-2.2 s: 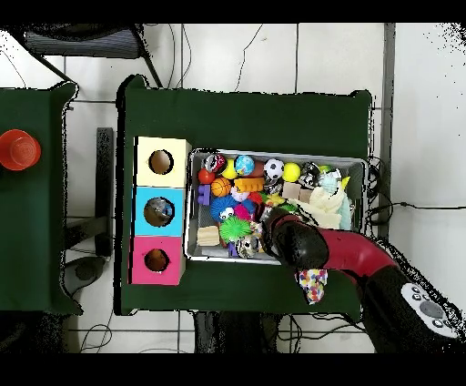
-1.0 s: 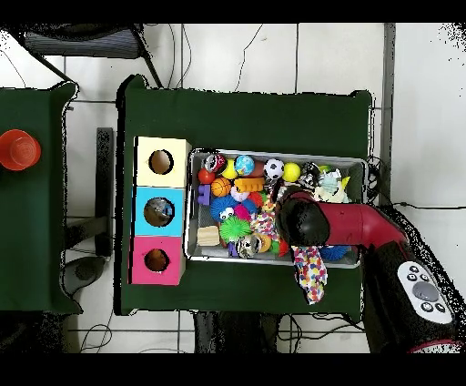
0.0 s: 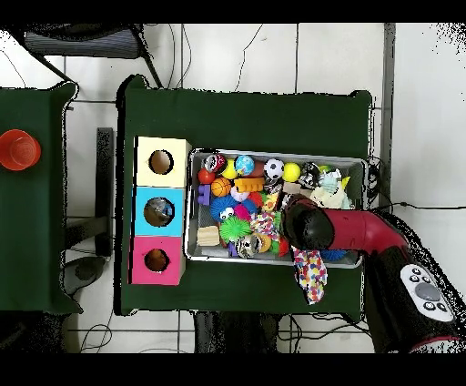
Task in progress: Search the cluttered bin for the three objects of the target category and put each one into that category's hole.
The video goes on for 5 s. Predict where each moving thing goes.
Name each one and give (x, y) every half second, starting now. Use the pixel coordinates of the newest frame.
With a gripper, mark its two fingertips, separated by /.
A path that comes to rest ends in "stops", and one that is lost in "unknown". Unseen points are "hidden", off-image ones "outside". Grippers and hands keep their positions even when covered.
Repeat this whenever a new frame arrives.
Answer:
gripper: (286, 196)/(300, 200) (289, 200)/(302, 205) (280, 206)/(293, 211) (266, 212)/(279, 216) (263, 211)/(276, 215) (264, 209)/(277, 213) (263, 204)/(276, 208) (266, 201)/(279, 204) (272, 204)/(285, 208) (275, 210)/(287, 213) (280, 207)/(292, 211)

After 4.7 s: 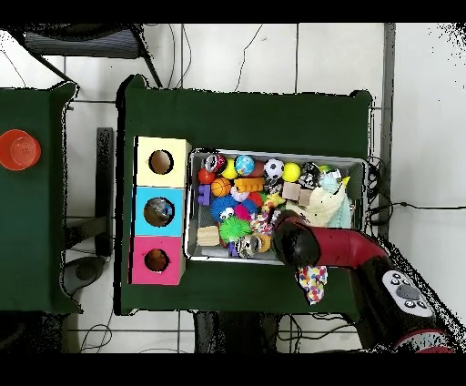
gripper: (276, 209)/(289, 213) (281, 205)/(293, 209) (277, 200)/(289, 204) (266, 205)/(279, 208) (262, 206)/(275, 209) (264, 207)/(276, 210) (268, 206)/(280, 209) (270, 208)/(282, 211) (269, 211)/(281, 214) (266, 211)/(278, 215) (264, 208)/(276, 211)

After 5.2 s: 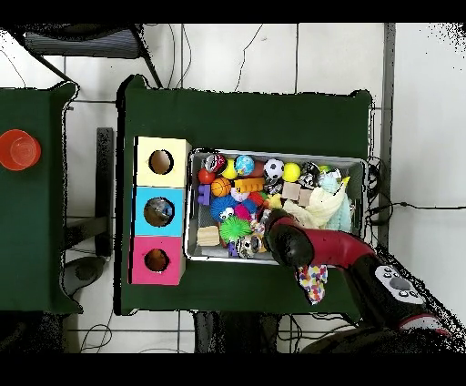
small yellow plush toy: (272, 202) (273, 201) (274, 199) (278, 197) (289, 196) (291, 207) (279, 239) (272, 255) (251, 267) (220, 277) (193, 283)
gripper: (263, 206)/(275, 209) (265, 205)/(273, 206) (268, 203)/(269, 203) (273, 202)/(274, 202) (283, 199)/(284, 200) (285, 209)/(287, 209) (273, 239)/(274, 239) (266, 259)/(267, 260) (244, 270)/(246, 271) (213, 281)/(215, 282) (184, 290)/(185, 290)

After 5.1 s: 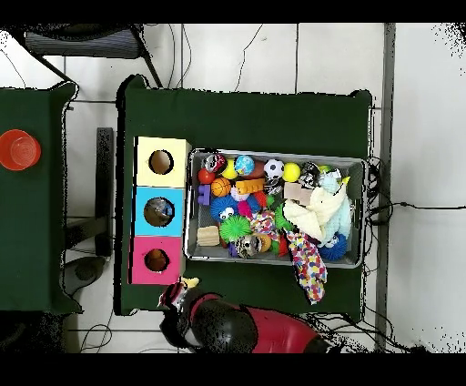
small yellow plush toy: (187, 285) (166, 294) (150, 306) (136, 327) (135, 321) (134, 311) (133, 303) (141, 295) (144, 280) (143, 274) (140, 273)
gripper: (177, 292)/(179, 292) (155, 301)/(156, 302) (141, 309)/(142, 309) (140, 327)/(141, 327) (137, 320)/(138, 321) (132, 308)/(133, 308) (132, 303)/(133, 304) (140, 296)/(141, 296) (143, 280)/(144, 280) (142, 271)/(143, 272) (138, 274)/(139, 274)

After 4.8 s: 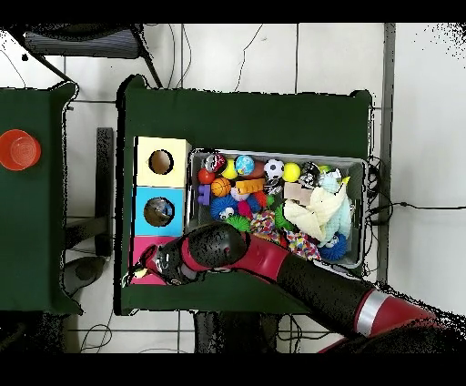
small yellow plush toy: (141, 272) (138, 274) (139, 270) (141, 266) (142, 269) (147, 270) stops
gripper: (139, 273)/(140, 274) (136, 274)/(137, 275) (138, 268)/(139, 269) (133, 264)/(145, 271) (131, 267)/(144, 273) (129, 272)/(142, 278) (134, 270)/(148, 276) (148, 270)/(148, 270) (154, 271)/(154, 271) stops

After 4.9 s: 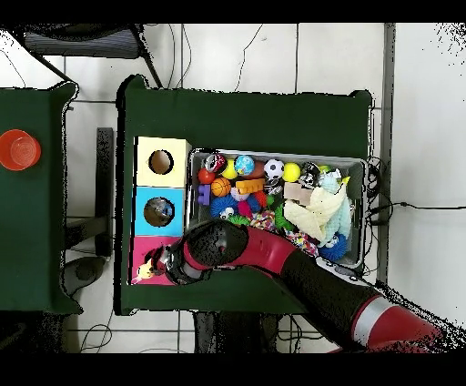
gripper: (157, 272)/(157, 272) (161, 257)/(161, 257) (163, 250)/(163, 250) (163, 252)/(163, 252) (173, 246)/(173, 246) (174, 253)/(174, 253) (167, 273)/(167, 273) (158, 278)/(158, 278) (152, 265)/(152, 265) (156, 262)/(156, 262) (165, 260)/(165, 260)

